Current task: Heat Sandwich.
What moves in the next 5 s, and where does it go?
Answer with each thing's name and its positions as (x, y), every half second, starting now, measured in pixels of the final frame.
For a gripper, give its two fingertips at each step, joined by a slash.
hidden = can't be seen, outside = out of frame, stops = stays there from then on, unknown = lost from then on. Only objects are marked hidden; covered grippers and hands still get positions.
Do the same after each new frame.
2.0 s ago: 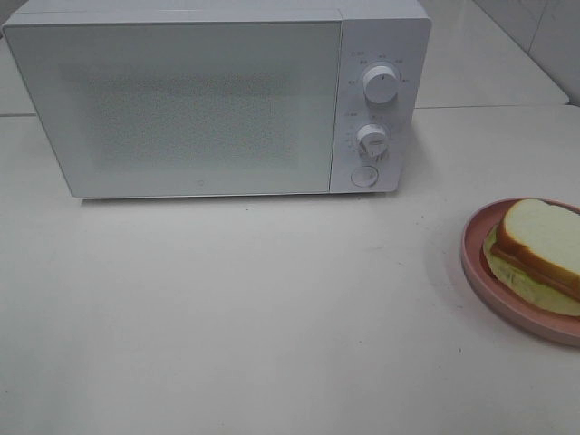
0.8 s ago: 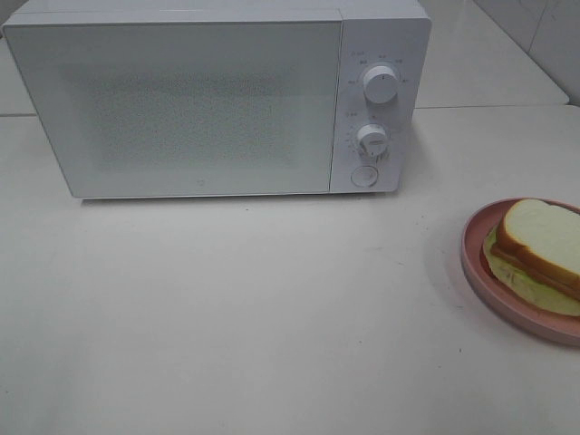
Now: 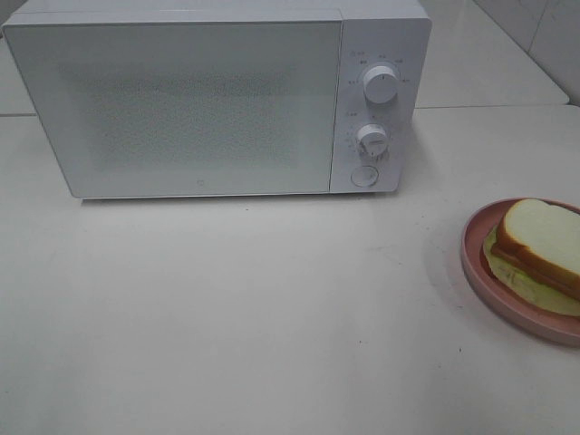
black robot gripper: outside (544, 167)/(547, 155) (489, 143)/(496, 130) (431, 167)/(440, 149) (372, 190)/(385, 168) (357, 188)/(370, 169) (353, 179)/(366, 164) (380, 186)/(381, 169) (380, 208)/(382, 197) (375, 203)/(377, 194) (369, 192)/(371, 183)

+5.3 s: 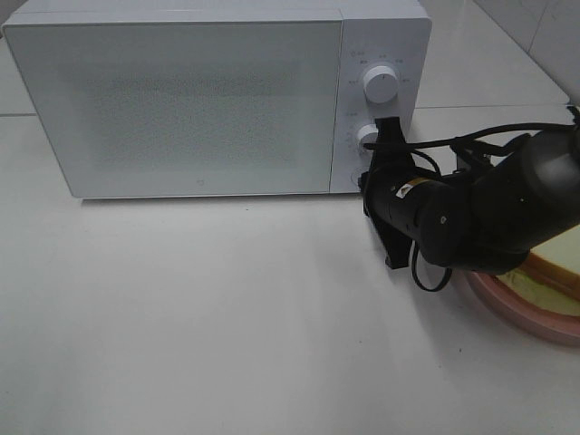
white microwave door: (186, 110) (186, 110) (186, 110) (186, 110) (186, 110) (173, 131) (135, 175) (101, 193) (92, 196) stops
black robot gripper: (365, 186)/(367, 177) (366, 183)/(368, 175) (367, 181)/(369, 173) (366, 179)/(367, 172) (360, 179)/(362, 172) (359, 178)/(361, 170) (359, 178)/(361, 171) (364, 179)/(366, 172) (376, 180)/(378, 173) (360, 182)/(362, 172) (345, 183)/(346, 172)

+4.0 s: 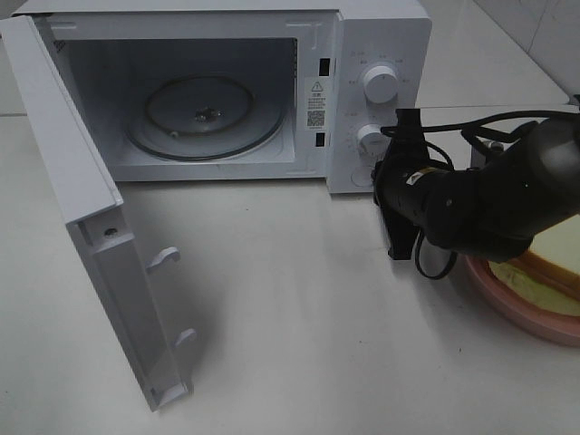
black robot gripper: (376, 180)/(378, 173) (360, 182)/(362, 172) (345, 183)/(346, 172) (329, 184)/(330, 171) (367, 252)/(358, 237) (419, 261)/(409, 246) (465, 276)/(462, 249) (471, 310)/(487, 269) (457, 329)/(496, 280) (453, 333)/(500, 284) (471, 321)/(498, 291)

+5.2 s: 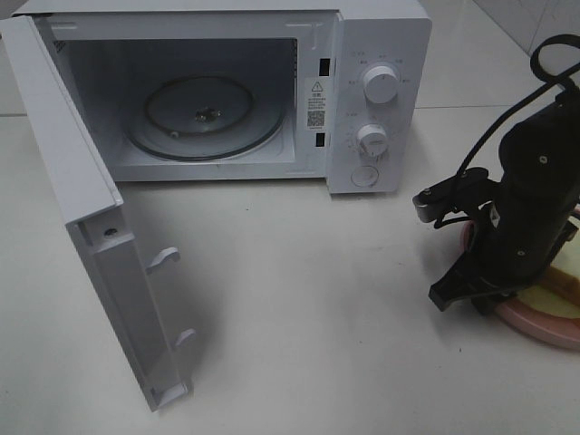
pink plate with sandwich: (552, 272) (562, 269) (572, 265) (577, 260) (578, 246) (577, 236) (573, 238) (562, 247) (534, 241) (497, 223) (449, 221)
black robot gripper: (483, 313)/(496, 295) (497, 310)/(507, 293) (510, 307)/(519, 291) (519, 309)/(527, 292) (529, 301)/(537, 285) (539, 293)/(546, 276) (537, 287)/(543, 271) (540, 295)/(545, 278) (528, 295)/(532, 276) (505, 283)/(508, 264) (470, 277)/(472, 257)

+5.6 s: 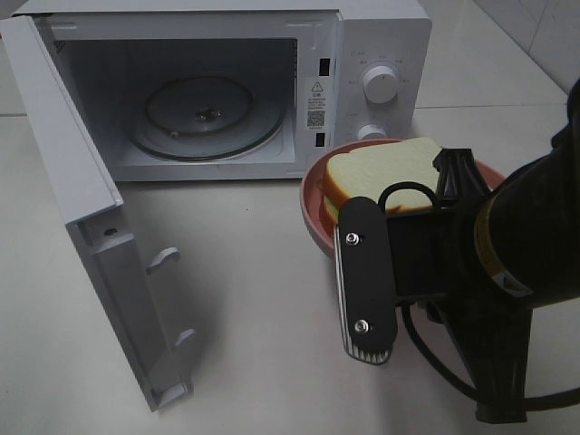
pink plate with sandwich: (405, 214) (373, 200) (352, 197) (346, 190) (346, 183) (332, 185) (297, 187) (257, 178) (227, 161) (213, 144) (201, 133)
black robot gripper: (435, 265)/(437, 244) (413, 251)/(416, 230) (403, 241)/(407, 221) (407, 227)/(410, 208) (414, 214)/(418, 195) (407, 214)/(411, 195) (370, 213)/(374, 195) (322, 199)/(327, 182) (289, 177)/(293, 160) (272, 159)/(276, 143) (253, 147)/(257, 133)

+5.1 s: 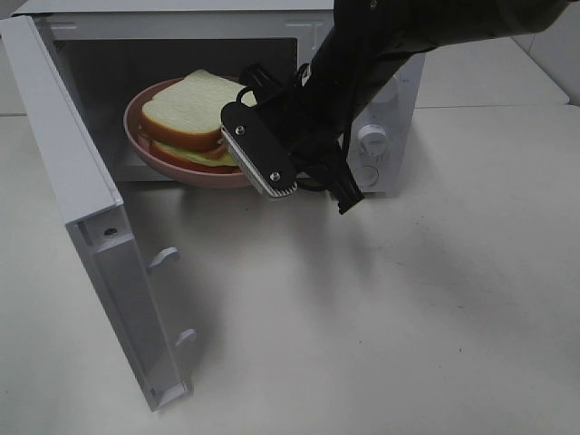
pink plate with sandwich: (198, 130) (184, 128) (191, 112) (206, 111) (210, 110) stops
black robot gripper: (249, 145)/(254, 130) (227, 140)/(232, 127) (219, 130)/(223, 117) (222, 130)/(225, 117) (221, 130)/(223, 117) (219, 130)/(221, 118) (220, 141)/(222, 113) (226, 152)/(228, 112) (247, 170)/(250, 115) (273, 193)/(279, 126) (289, 207)/(297, 132)

